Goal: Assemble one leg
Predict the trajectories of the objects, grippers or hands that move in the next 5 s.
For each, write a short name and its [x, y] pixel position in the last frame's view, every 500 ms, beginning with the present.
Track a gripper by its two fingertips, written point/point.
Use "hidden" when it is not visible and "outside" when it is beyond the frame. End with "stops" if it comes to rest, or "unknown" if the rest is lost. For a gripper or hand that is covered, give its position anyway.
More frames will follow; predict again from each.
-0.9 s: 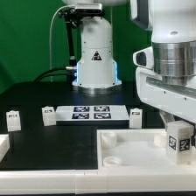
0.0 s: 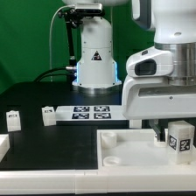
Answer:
gripper: [165, 139]/outside [167, 143]/outside [173, 141]/[188, 138] [171, 140]/[188, 138] [171, 139]/[188, 142] [177, 138]/[189, 144] [176, 137]/[190, 145] [166, 138]/outside [164, 143]/outside [170, 143]/[192, 139] [171, 143]/[187, 140]

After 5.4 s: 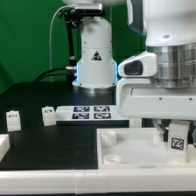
white table leg with tags: [179, 141] [179, 141] [179, 142] [179, 142] [179, 142] [179, 142] [176, 142] [172, 142] [166, 143] [159, 143] [159, 143]
white square tabletop: [146, 149] [146, 149] [146, 149] [146, 150] [146, 150] [146, 150] [143, 150] [141, 150] [136, 149] [130, 148] [130, 148]
gripper: [170, 140]/[187, 142] [174, 138]/[186, 144] [177, 138]/[186, 145] [165, 138]/outside [162, 142]/outside [162, 146]/outside [170, 144]/[185, 142] [169, 142]/[186, 143] [155, 142]/[171, 146] [148, 141]/[169, 148] [142, 139]/[176, 150]

